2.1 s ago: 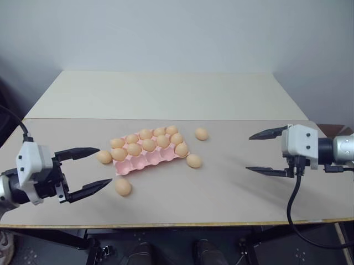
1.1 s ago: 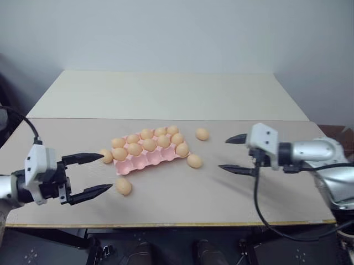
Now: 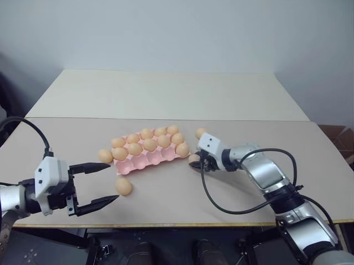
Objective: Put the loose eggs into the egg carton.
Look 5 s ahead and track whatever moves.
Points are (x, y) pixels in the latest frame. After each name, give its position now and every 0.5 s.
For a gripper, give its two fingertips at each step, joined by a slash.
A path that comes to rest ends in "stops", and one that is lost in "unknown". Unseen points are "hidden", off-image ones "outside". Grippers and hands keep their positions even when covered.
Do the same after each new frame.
brown egg: (195, 161) (185, 158) (170, 154) (165, 152) (168, 153) (168, 153) (167, 153) (166, 153) stops
brown egg: (202, 134) (201, 134) (199, 134) (200, 134) (201, 134) (201, 134) (200, 134) (199, 134) (197, 133) (189, 131) (159, 135)
brown egg: (106, 156) (104, 157) (101, 158) (102, 157) (105, 156) (105, 156) (103, 157) (102, 158) (99, 159) stops
left gripper: (111, 165)/(119, 195) (106, 166)/(115, 196) (100, 168)/(110, 197) (100, 165)/(111, 194) (107, 158)/(117, 188) (108, 156)/(118, 185) (112, 153)/(124, 183) (117, 151)/(129, 180) (118, 153)/(130, 182) (112, 156)/(124, 184) (84, 164)/(99, 190)
right gripper: (195, 153)/(189, 164) (185, 151)/(178, 161) (171, 148)/(162, 158) (177, 144)/(168, 158) (222, 144)/(213, 166) (228, 146)/(220, 168) (215, 137)/(206, 154) (201, 129)/(192, 140) (198, 128)/(190, 140) (191, 126)/(185, 136) (163, 128)/(155, 140)

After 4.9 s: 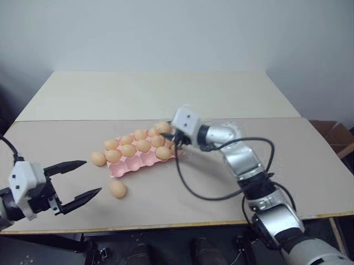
brown egg: (163, 153) hidden (166, 153) (167, 153) (168, 153) stops
brown egg: (164, 129) (148, 149) (150, 154) (151, 157) (153, 156) stops
brown egg: (117, 189) (120, 188) (120, 188) (121, 187) (123, 187) (124, 187) (125, 187) (125, 187) (114, 202) (132, 155) (141, 160)
brown egg: (98, 159) (100, 158) (101, 157) (102, 157) (104, 156) (105, 156) (106, 156) (108, 156) (105, 157) hidden hidden
left gripper: (87, 162)/(102, 188) (78, 170)/(93, 196) (77, 172)/(93, 198) (80, 179)/(96, 203) (91, 182)/(107, 201) (106, 179)/(122, 194) (115, 177)/(130, 190) (124, 176)/(137, 186) (119, 190)/(128, 204) (136, 145)/(146, 157) (139, 139)/(153, 157)
right gripper: (168, 122)/(160, 134) (156, 141)/(148, 156) (162, 140)/(155, 164) (185, 148)/(181, 176) (210, 159)/(207, 188) (213, 157)/(210, 185) (212, 154)/(208, 182) (211, 151)/(207, 178) (212, 150)/(206, 177) (210, 147)/(204, 173) (213, 149)/(205, 176)

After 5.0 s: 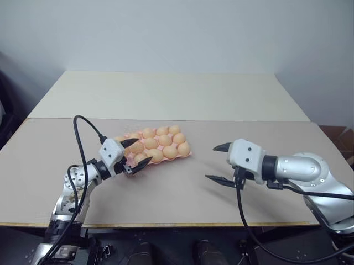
brown egg: hidden (106, 156) (107, 156) (106, 157) (107, 156) (107, 157) (107, 156) (102, 156) (98, 154) (118, 160) (122, 163)
left gripper: (139, 139)/(153, 157) (110, 140)/(128, 158) (65, 158)/(89, 172) (54, 164)/(80, 179) (62, 158)/(82, 173) (92, 152)/(105, 168) (109, 146)/(117, 165) (110, 147)/(115, 160) (108, 145)/(115, 158) (124, 144)/(132, 162) (120, 146)/(129, 168)
right gripper: (213, 149)/(205, 176) (213, 149)/(206, 174) (204, 147)/(200, 177) (202, 151)/(199, 180) (200, 151)/(197, 180) (203, 149)/(199, 178) (205, 148)/(199, 176) (208, 145)/(200, 173) (207, 143)/(199, 169) (209, 138)/(200, 164) (212, 138)/(202, 165)

